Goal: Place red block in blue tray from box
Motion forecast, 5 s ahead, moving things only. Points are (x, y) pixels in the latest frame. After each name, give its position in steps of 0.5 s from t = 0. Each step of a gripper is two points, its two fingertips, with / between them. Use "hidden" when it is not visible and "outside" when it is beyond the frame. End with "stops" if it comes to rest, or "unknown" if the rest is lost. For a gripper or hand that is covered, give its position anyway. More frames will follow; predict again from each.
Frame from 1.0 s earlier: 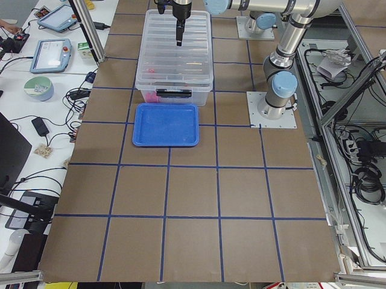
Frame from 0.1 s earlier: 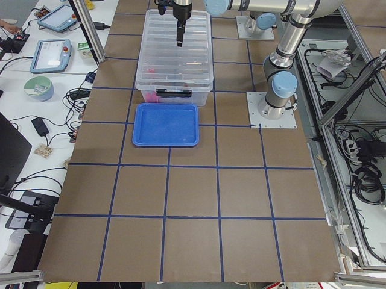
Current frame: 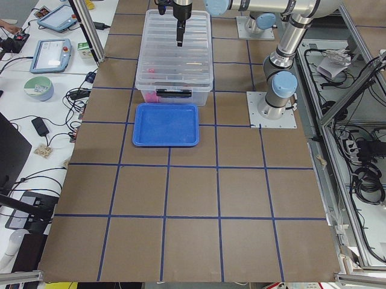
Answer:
clear ribbed plastic lid: (176, 47) (176, 43) (176, 39) (177, 33) (178, 26) (178, 21) stops
black two-finger gripper: (180, 46)/(180, 43) (180, 46)/(180, 43) (180, 46)/(180, 43) (180, 46)/(180, 43) (180, 47)/(180, 43) (180, 51)/(180, 48) (179, 68)/(179, 64) (182, 76)/(182, 71) (185, 82)/(185, 78) (187, 87)/(187, 83) (184, 88)/(184, 84)

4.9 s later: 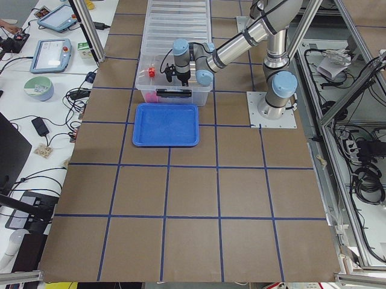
clear ribbed plastic lid: (178, 21) (178, 21) (178, 21) (178, 21) (178, 21) (178, 21) (178, 21) (178, 23) (177, 30) (176, 36) (176, 42)
red block: hidden hidden (182, 86) (177, 99) (173, 112) (173, 121) (175, 128) (177, 134) stops
black two-finger gripper: (185, 89)/(185, 85) (182, 86)/(182, 83) (178, 89)/(179, 86) (173, 103)/(173, 99) (167, 116)/(167, 113) (166, 121)/(166, 117) (165, 123)/(166, 119) (166, 112)/(166, 108) (168, 72)/(168, 68) (170, 55)/(170, 50) (173, 49)/(174, 46)

